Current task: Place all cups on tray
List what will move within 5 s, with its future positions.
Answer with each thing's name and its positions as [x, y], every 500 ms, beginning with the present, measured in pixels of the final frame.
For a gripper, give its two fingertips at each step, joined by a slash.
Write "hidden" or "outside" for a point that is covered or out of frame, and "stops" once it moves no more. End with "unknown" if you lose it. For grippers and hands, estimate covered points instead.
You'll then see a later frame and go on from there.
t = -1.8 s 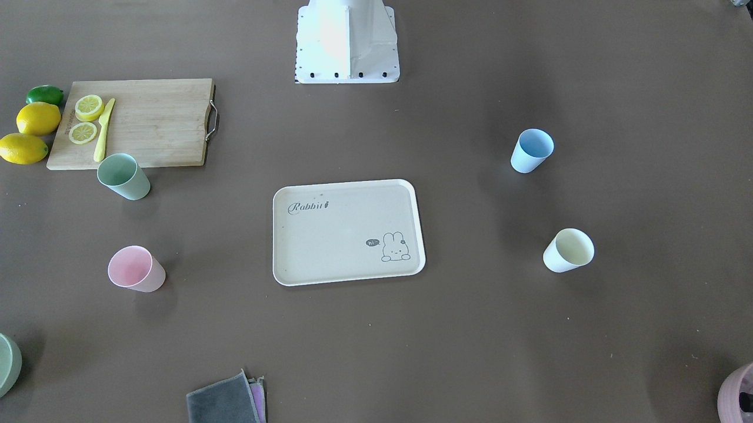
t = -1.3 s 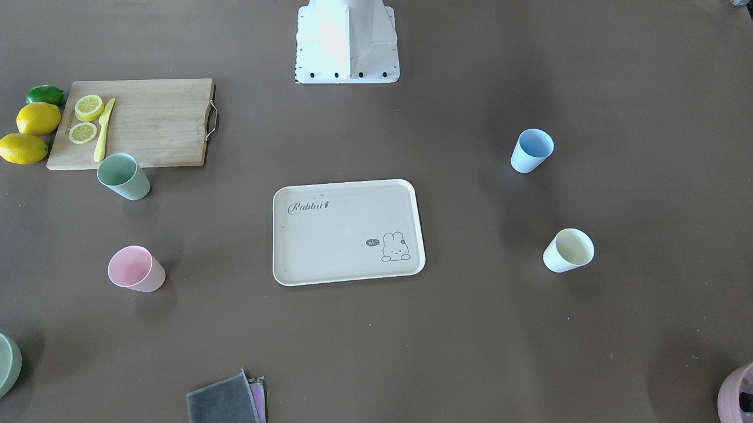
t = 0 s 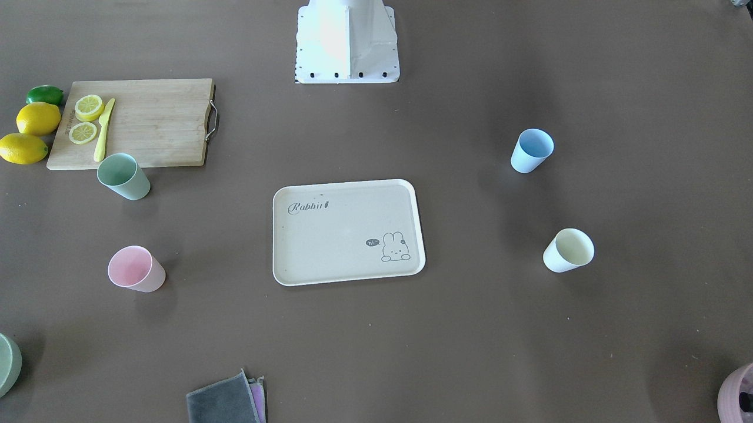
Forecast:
robot's left gripper: outside outside outside outside/[752, 131] [703, 152]/[666, 150] [635, 148]/[598, 144] [585, 145]/[551, 140] [576, 156]/[542, 152] [566, 154]/[533, 150] [553, 154]/[533, 151] [545, 152]/[544, 152]

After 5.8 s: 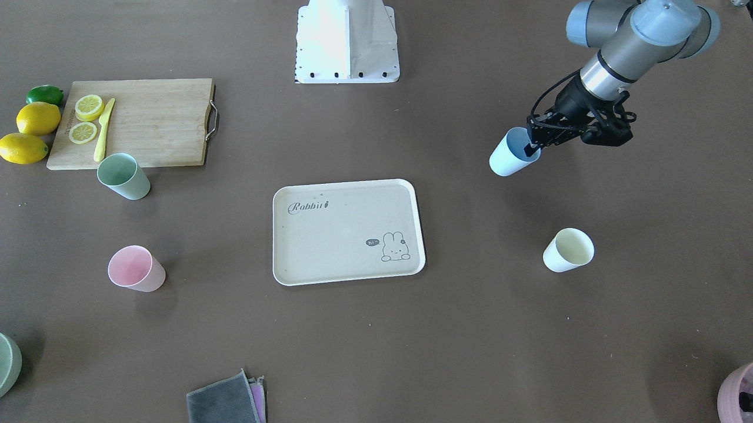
blue cup: [514, 152] [458, 168] [433, 172] [413, 174] [394, 175] [392, 180] [389, 184] [388, 188] [387, 192] stops
robot's left gripper: [521, 158]/[520, 158] [473, 171]/[472, 171] [431, 170]/[430, 170] [415, 174]/[414, 174] [410, 175]/[409, 175] [410, 176]/[409, 176] [405, 182]/[404, 183] [402, 188]/[401, 188] [403, 190]/[402, 191] [403, 195]/[401, 195] [412, 191]/[383, 194]
robot's right gripper: outside [55, 192]/[6, 197] [90, 186]/[44, 192] [95, 177]/[50, 184] [109, 172]/[66, 179] [114, 169]/[71, 175] [116, 168]/[73, 174] [115, 167]/[73, 173] [118, 169]/[77, 174] [119, 175]/[88, 179] [114, 179]/[111, 179]

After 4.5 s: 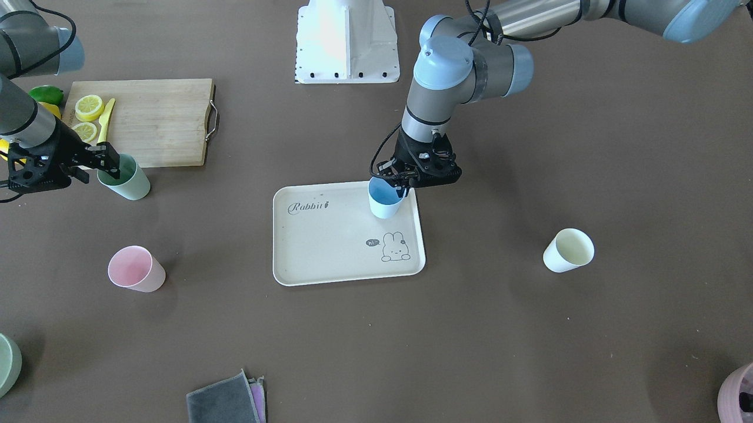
green cup: [124, 176] [128, 176] [143, 178] [176, 179] [226, 177] [269, 184] [280, 188] [287, 192] [290, 196] [293, 199] [297, 202]
robot's left gripper: [403, 195]/[401, 195] [412, 191]/[383, 194] [421, 184]/[381, 186] [480, 201]/[436, 199] [595, 245]/[545, 242] [656, 280]/[605, 275] [631, 276]/[584, 272] [621, 266]/[578, 261] [617, 254]/[574, 250] [595, 249]/[562, 245] [577, 248]/[574, 248]
robot's right gripper: [119, 175]/[88, 179] [114, 179]/[111, 179] [121, 181]/[120, 181] [159, 183]/[158, 184] [213, 179]/[212, 179] [254, 186]/[253, 186] [265, 191]/[264, 191] [272, 196]/[271, 196] [274, 197]/[273, 197] [277, 201]/[276, 202] [297, 197]/[280, 199]

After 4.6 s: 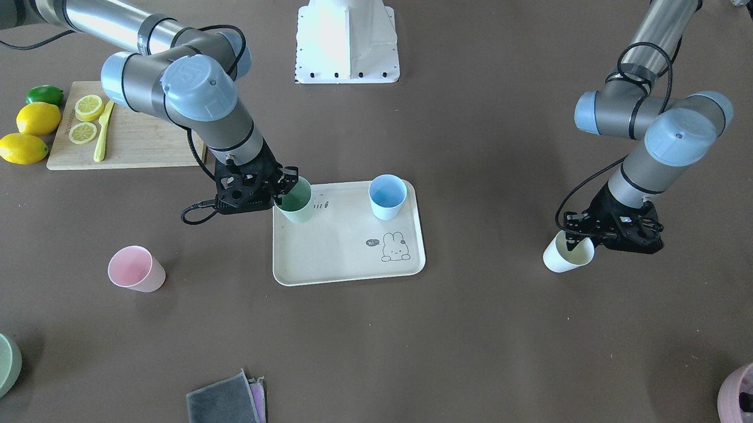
cream cup: [568, 250] [563, 246] [542, 243] [489, 241] [436, 240] [394, 237] stops
pink cup: [136, 269] [136, 269] [136, 269] [136, 269] [136, 269] [136, 269] [136, 269] [136, 269] [136, 269] [154, 260] [183, 250]
robot's left gripper: [590, 249]/[564, 246] [576, 248]/[575, 248] [554, 244]/[552, 244] [485, 251]/[483, 251] [436, 248]/[434, 248] [413, 238]/[411, 238] [409, 233]/[407, 233] [415, 235]/[401, 236] [433, 233]/[388, 235] [441, 232]/[394, 235] [496, 230]/[446, 228]
robot's right gripper: [279, 201]/[278, 202] [303, 195]/[278, 197] [288, 194]/[244, 197] [212, 222]/[165, 225] [139, 253]/[88, 258] [117, 261]/[65, 266] [129, 260]/[78, 265] [130, 270]/[81, 275] [130, 269]/[107, 272] [130, 265]/[128, 265] [171, 253]/[169, 254]

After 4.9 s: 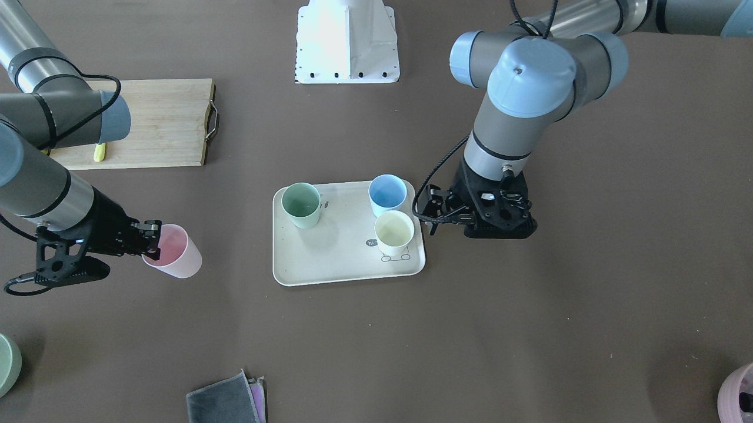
pink cup: [172, 251] [243, 243] [277, 240] [287, 240] [295, 240] stops
robot's left gripper: [480, 231]/[431, 231] [587, 229]/[536, 226] [664, 242]/[612, 243] [673, 244]/[622, 246] [681, 247]/[629, 250] [692, 243]/[640, 245] [736, 223]/[683, 221] outside outside stops
robot's right gripper: [157, 256]/[155, 256] [237, 244]/[235, 244] [274, 244]/[272, 244] [284, 240]/[281, 240] [289, 247]/[246, 254] [200, 262]/[147, 269] [63, 270]/[4, 275] outside outside outside outside

